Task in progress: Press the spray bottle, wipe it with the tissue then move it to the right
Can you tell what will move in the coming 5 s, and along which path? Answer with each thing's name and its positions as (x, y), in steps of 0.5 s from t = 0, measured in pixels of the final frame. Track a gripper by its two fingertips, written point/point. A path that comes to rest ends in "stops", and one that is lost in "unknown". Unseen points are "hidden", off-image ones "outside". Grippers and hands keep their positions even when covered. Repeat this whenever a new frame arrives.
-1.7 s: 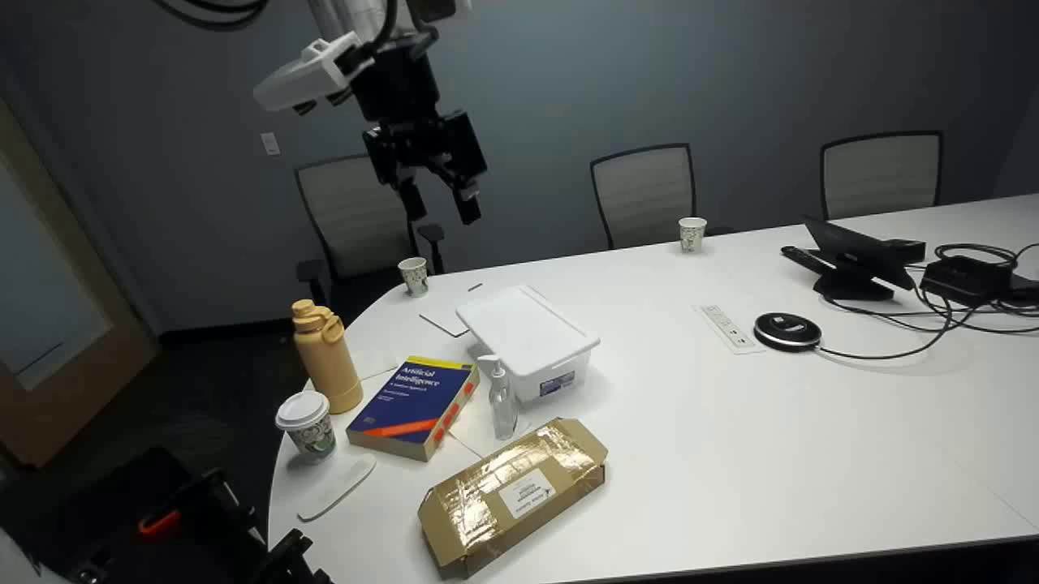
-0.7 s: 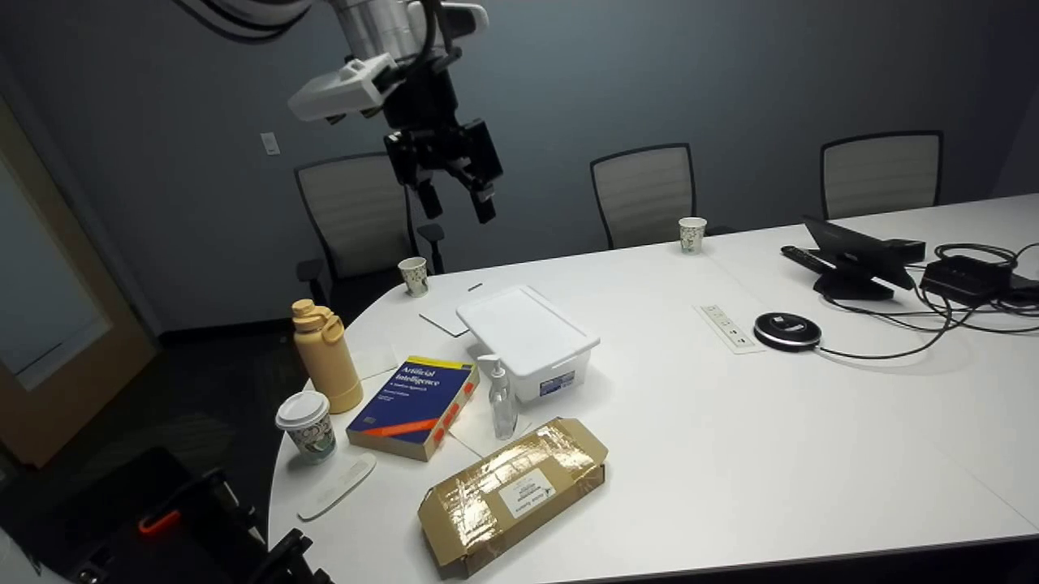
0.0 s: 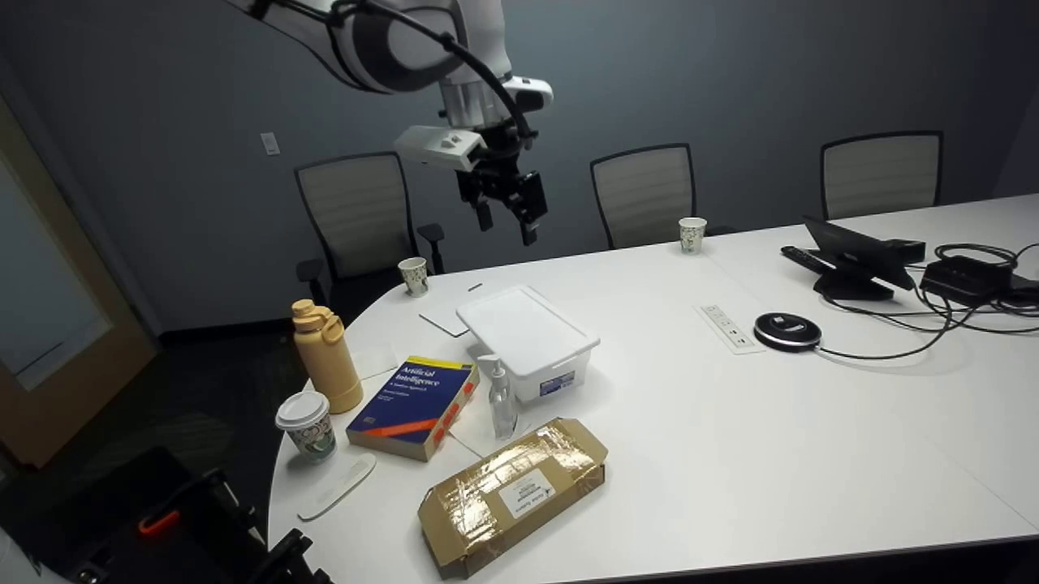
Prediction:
gripper: (530, 242)/(489, 229) (535, 274)/(502, 257) (514, 305)/(492, 287) (499, 321)/(493, 314) (490, 340)/(490, 339) (486, 354)/(486, 353) (490, 350)/(490, 350) (493, 355)/(492, 355) stops

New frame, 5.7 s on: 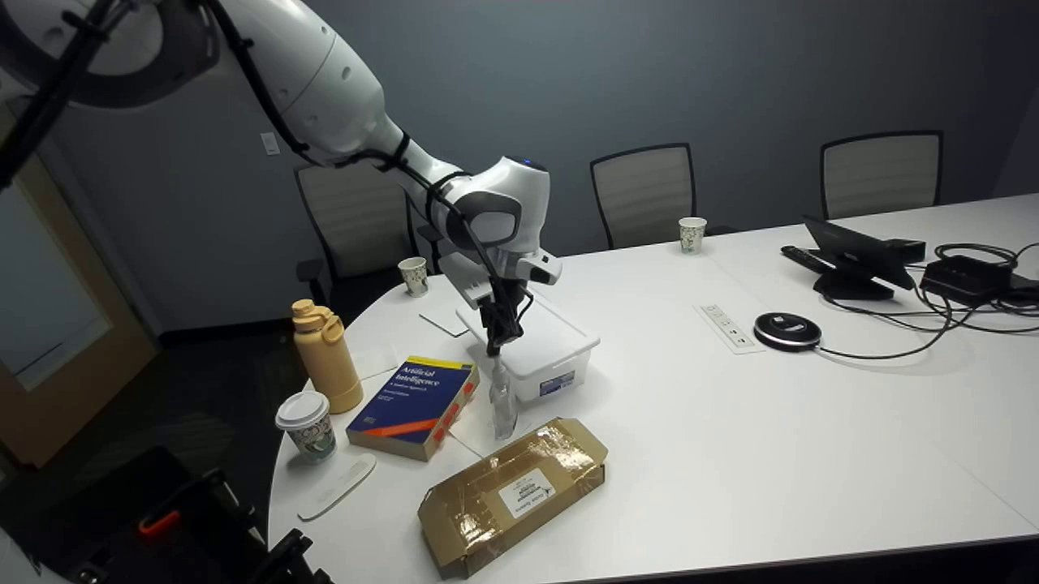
gripper: (494, 354)/(494, 354) (499, 341)/(499, 340) (484, 329)/(484, 329) (434, 338)/(430, 337) (418, 344)/(394, 339) (408, 342)/(372, 335) (398, 352)/(363, 346) (399, 361)/(365, 355) (399, 368)/(366, 362) (393, 365)/(378, 362) (395, 358)/(392, 358)

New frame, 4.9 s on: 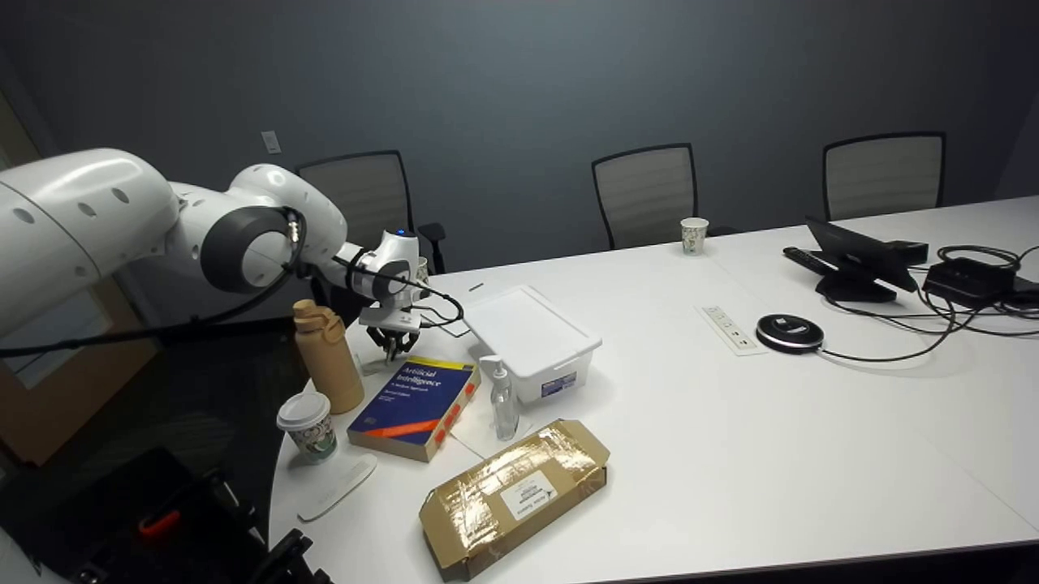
white tissue: (385, 359) (419, 340) (444, 323) (454, 312) (462, 320) (462, 337) (462, 350) (468, 371) (470, 392) (471, 413) (473, 425)
gripper: (393, 359)/(390, 359) (425, 338)/(422, 338) (456, 308)/(453, 308) (457, 304)/(454, 303) (477, 314)/(474, 313) (463, 333)/(460, 331) (452, 343)/(450, 343) (458, 365)/(456, 364) (458, 393)/(456, 392) (462, 408)/(461, 408) (470, 417)/(468, 416)

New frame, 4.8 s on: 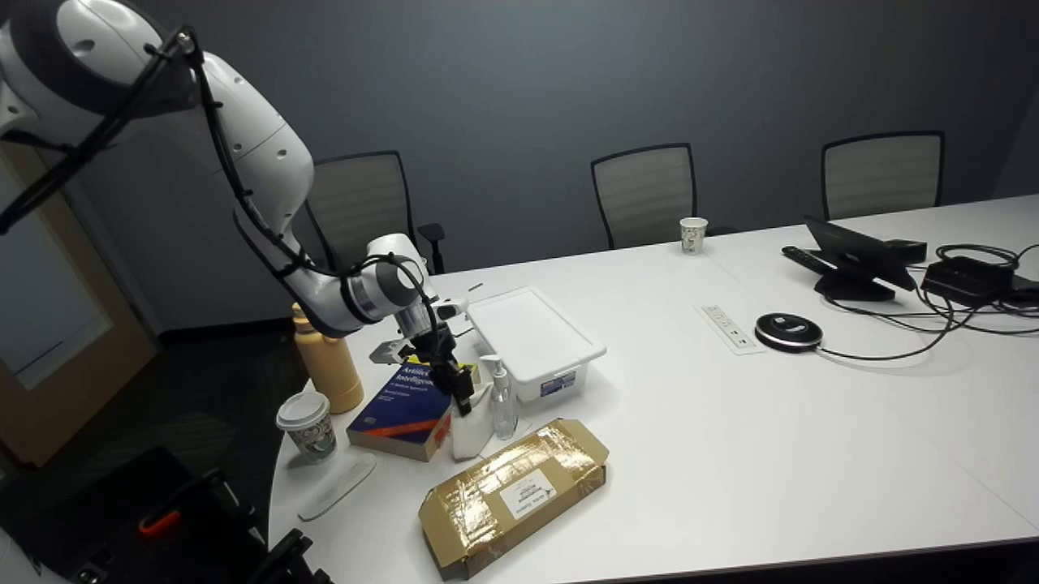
white tissue: (472, 425) (473, 426) (474, 427) (476, 421) (478, 408) (479, 386) (474, 360) (452, 337) (426, 318) (410, 324) (404, 339)
gripper: (467, 413)/(466, 413) (474, 420)/(472, 420) (470, 422)/(468, 421) (471, 416)/(468, 415) (478, 402)/(476, 402) (476, 377)/(474, 377) (470, 346)/(468, 346) (452, 312)/(450, 312) (424, 300)/(422, 300) (408, 311)/(405, 311) (404, 319)/(394, 323)

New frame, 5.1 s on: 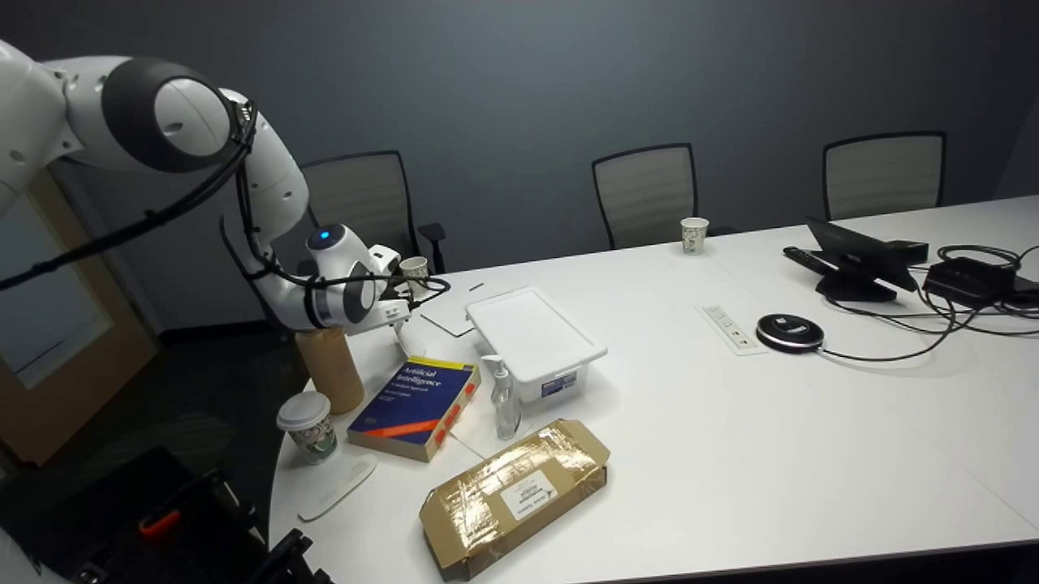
white tissue: (403, 341) (386, 360) stops
gripper: (405, 317)/(392, 322) (435, 295)/(403, 301) (487, 283)/(451, 284) (518, 323)/(483, 309) (482, 343)/(463, 317) (476, 355)/(472, 323) (466, 354)/(473, 322) (467, 361)/(481, 330) (468, 370)/(481, 340) (475, 375)/(486, 346) (489, 378)/(497, 348)

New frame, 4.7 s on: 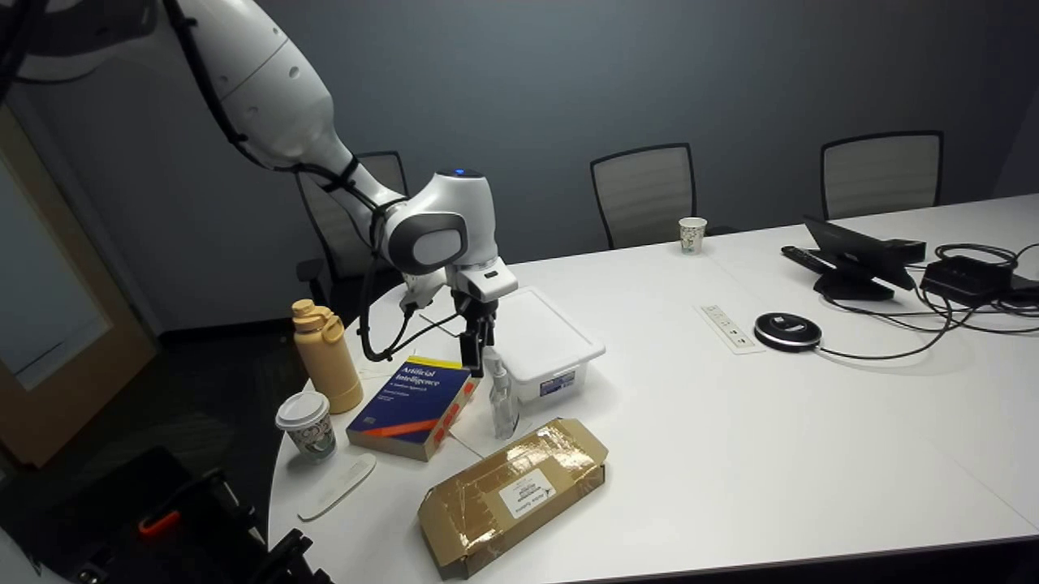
clear pump spray bottle: (503, 401) (503, 401) (503, 400) (503, 398) (501, 386) (505, 363) (525, 346) (563, 342) (612, 361) (643, 383) (654, 401)
gripper: (480, 375)/(489, 346) (492, 379)/(499, 350) (497, 374)/(501, 359) (498, 368)/(500, 362) (499, 354)/(500, 347) (498, 330)/(500, 324) (516, 312)/(518, 305) (556, 302)/(558, 295) (615, 327)/(617, 319) (646, 352)/(646, 345) (657, 366)/(656, 351)

